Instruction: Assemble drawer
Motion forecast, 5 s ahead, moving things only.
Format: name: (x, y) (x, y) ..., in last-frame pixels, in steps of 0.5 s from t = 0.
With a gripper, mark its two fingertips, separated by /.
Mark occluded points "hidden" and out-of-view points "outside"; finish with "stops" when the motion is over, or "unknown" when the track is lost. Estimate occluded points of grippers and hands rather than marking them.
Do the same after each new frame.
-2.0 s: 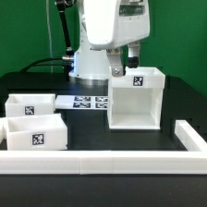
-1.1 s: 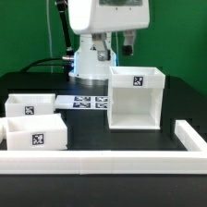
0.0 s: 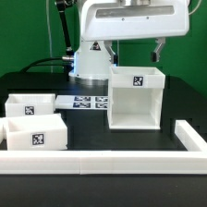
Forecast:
white drawer housing: (136, 98) (136, 98) (136, 98) (136, 98) (135, 98) (133, 97) (131, 97) (130, 103) (128, 113) (128, 113) (134, 111)
gripper: (118, 63)/(151, 61) (127, 61)/(160, 61) (136, 66)/(167, 66) (142, 73)/(171, 73) (143, 78)/(168, 78) (153, 78)/(158, 78) (155, 78)/(156, 78) (154, 82)/(156, 82) (155, 91)/(157, 91) (157, 90)/(159, 90) (159, 90)/(161, 90)

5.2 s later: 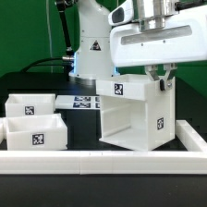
white drawer housing: (137, 111) (146, 113) (155, 114) (163, 118) (167, 121) stops
gripper: (161, 89)/(163, 89) (160, 92)/(161, 92) (163, 95)/(163, 95) (176, 98)/(177, 99) (180, 105)/(182, 105) (166, 94)/(182, 99) (135, 59)/(161, 56) (120, 60)/(150, 57) (78, 62)/(112, 58) (64, 72)/(100, 68) (56, 87)/(91, 84)

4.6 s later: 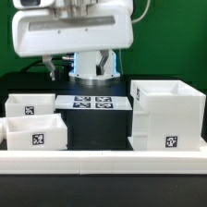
white drawer with knob: (36, 133) (36, 133) (36, 133) (36, 133) (36, 133) (35, 133) (42, 125) (48, 119) (55, 117) (68, 121) (81, 125)
gripper: (61, 76)/(96, 73) (56, 88)/(91, 85) (40, 109)/(74, 106) (39, 126)/(72, 122) (44, 130)/(70, 127) (56, 129)/(60, 129) (60, 126)/(62, 125) (69, 109)/(71, 109) (68, 111)/(70, 110) (71, 113)/(72, 112) (72, 115)/(73, 114)

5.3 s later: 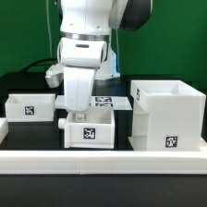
white drawer with knob: (89, 128) (99, 132) (103, 135) (105, 137) (109, 138) (114, 138) (118, 138) (119, 138) (118, 138) (120, 137) (120, 137)
gripper: (80, 119)/(80, 118) (84, 121)/(84, 120) (90, 127)/(90, 126) (90, 130)/(90, 129) (97, 131)/(97, 130) (101, 131)/(101, 131) (102, 131)/(101, 130) (101, 131)/(101, 131) (102, 131)/(102, 131) (106, 130)/(105, 129) (104, 131)/(104, 130)

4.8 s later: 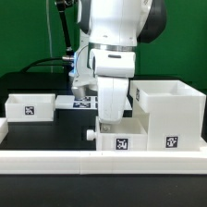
white drawer with knob: (120, 137) (119, 137) (119, 137) (118, 136) (117, 136) (117, 136) (115, 137) (115, 137) (116, 138) (118, 138) (119, 139)
gripper: (104, 130)/(104, 130) (104, 131)/(104, 130) (103, 131)/(103, 130) (102, 131)/(102, 130) (99, 132)/(99, 131) (99, 132)/(99, 131) (98, 132)/(98, 131) (97, 130)/(97, 130) (98, 130)/(97, 129) (103, 130)/(103, 130) (101, 131)/(101, 130)

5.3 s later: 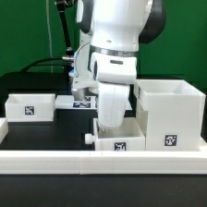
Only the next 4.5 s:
white drawer with knob: (118, 139) (118, 139) (119, 139) (120, 139) (121, 138) (122, 139) (124, 139) stops
gripper: (102, 132)/(102, 131) (103, 132)/(103, 131) (101, 131)/(101, 130) (101, 131)/(100, 130) (104, 130)/(104, 129) (107, 131)/(107, 130) (110, 131)/(109, 130) (109, 129)/(108, 123) (100, 115)/(98, 104) (78, 116)/(76, 103)

